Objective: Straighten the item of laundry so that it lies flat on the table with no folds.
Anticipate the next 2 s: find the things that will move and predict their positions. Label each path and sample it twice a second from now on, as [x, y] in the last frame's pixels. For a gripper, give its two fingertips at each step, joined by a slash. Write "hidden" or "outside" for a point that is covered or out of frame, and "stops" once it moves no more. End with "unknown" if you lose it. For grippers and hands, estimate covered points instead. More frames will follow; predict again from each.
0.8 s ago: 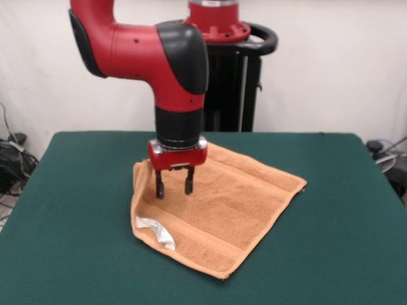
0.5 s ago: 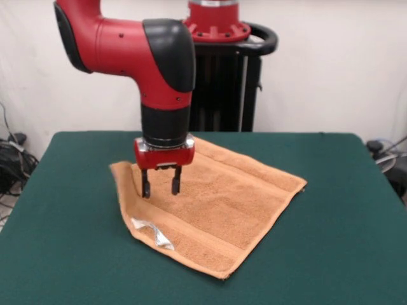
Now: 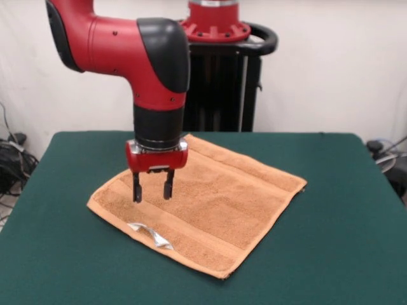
gripper: [166, 196]/[146, 199] [169, 198]/[148, 201] [189, 201]/[169, 205] [226, 199]/[208, 204] [245, 191]/[229, 197]

